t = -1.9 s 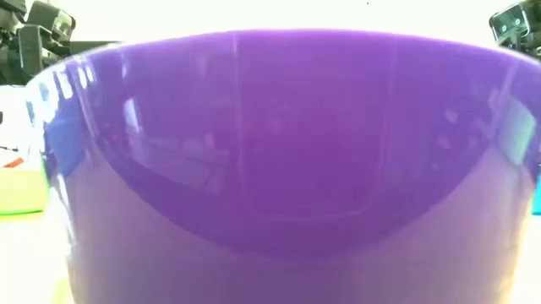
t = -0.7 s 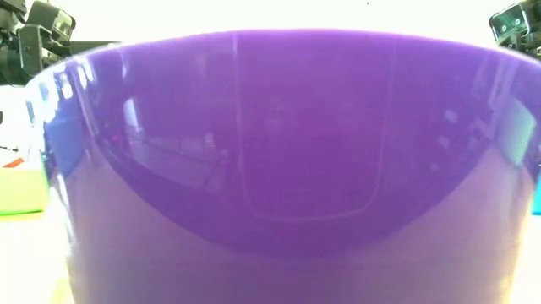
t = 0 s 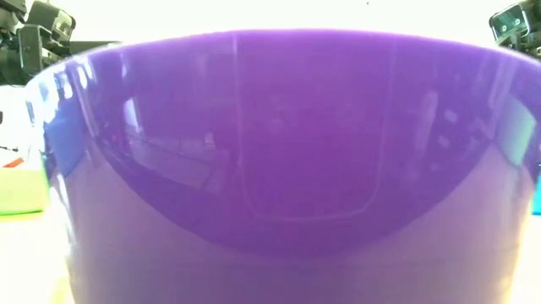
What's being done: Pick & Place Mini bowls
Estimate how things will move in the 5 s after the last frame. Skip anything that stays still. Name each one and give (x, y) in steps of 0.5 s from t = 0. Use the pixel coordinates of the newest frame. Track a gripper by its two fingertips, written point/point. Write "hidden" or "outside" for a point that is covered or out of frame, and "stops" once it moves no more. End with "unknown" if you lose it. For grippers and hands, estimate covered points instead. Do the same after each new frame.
right gripper: (448, 80)/(431, 80) (446, 73)/(429, 73) (448, 12)/(438, 12) (443, 0)/(436, 0) (440, 2)/(435, 1) outside outside outside outside (402, 79)/(384, 75) (406, 98)/(380, 94)

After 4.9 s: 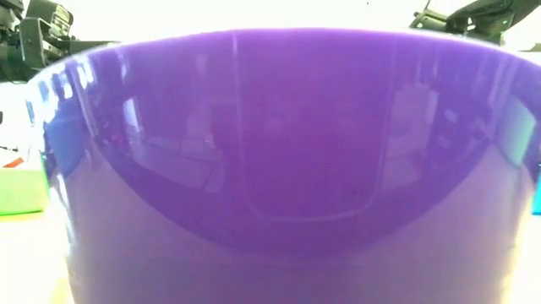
right gripper: (406, 93)/(380, 89) (408, 119)/(380, 115) (410, 144)/(380, 139) (405, 153)/(385, 150) (396, 135)/(386, 134) (387, 100)/(378, 100) (379, 65)/(370, 65) (373, 41)/(366, 39) (373, 33)/(366, 30) (375, 33)/(368, 30) (378, 33)/(371, 30)

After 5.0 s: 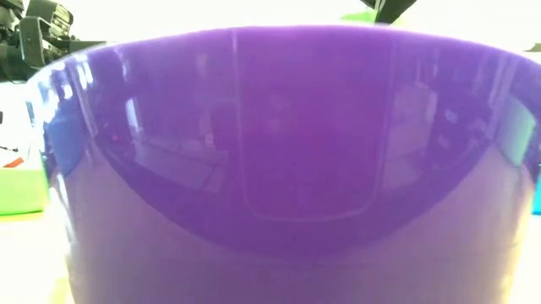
left gripper: (114, 66)/(139, 66) (114, 66)/(139, 66) (114, 66)/(139, 66) (114, 66)/(139, 66) (114, 66)/(139, 66) (114, 66)/(139, 66) (114, 66)/(139, 66) (114, 66)/(139, 66) (114, 66)/(139, 66) (114, 64)/(138, 64) (115, 53)/(132, 53)
right gripper: (378, 33)/(371, 30) (376, 32)/(370, 29) (375, 31)/(369, 27) (373, 30)/(367, 25) (373, 30)/(367, 25) (373, 30)/(367, 25) (373, 29)/(368, 25) (373, 27)/(366, 23) (374, 25)/(365, 20) outside outside

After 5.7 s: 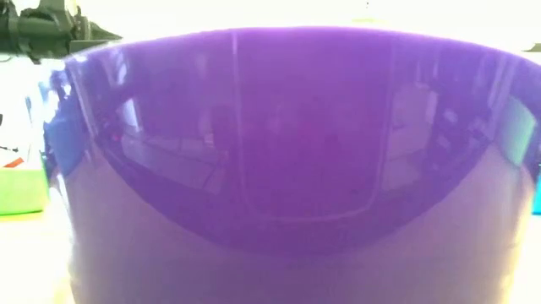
left gripper: (116, 38)/(123, 37) (127, 38)/(135, 35) (113, 43)/(128, 33) (80, 44)/(105, 27) (36, 42)/(61, 26) (0, 41)/(24, 26) (0, 43)/(19, 30) (0, 45)/(14, 33) (0, 49)/(12, 38) (0, 57)/(7, 48) (0, 60)/(3, 52)

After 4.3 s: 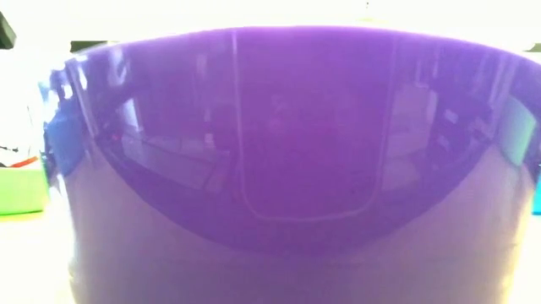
left gripper: (0, 56)/(8, 46) (0, 59)/(4, 51) (0, 61)/(3, 55) (0, 62)/(5, 57) outside outside outside outside outside outside (0, 25)/(8, 24)

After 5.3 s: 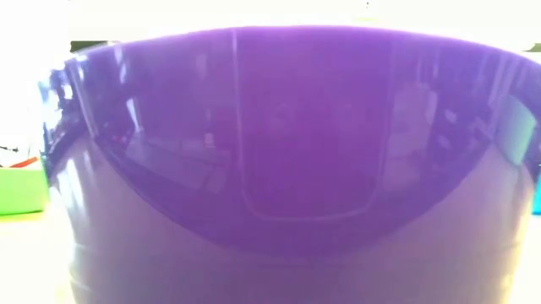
blue mini bowl: hidden (205, 4) (221, 5) (231, 18) (238, 35) (238, 41) (239, 37) stops
left gripper: outside (168, 19)/(172, 12) (182, 15)/(190, 10) (196, 20)/(205, 17) (209, 28)/(217, 25) (218, 32)/(228, 30) (220, 26)/(234, 23) (210, 15)/(236, 16) (204, 13)/(233, 3) (184, 25)/(211, 2) (167, 29)/(200, 10)

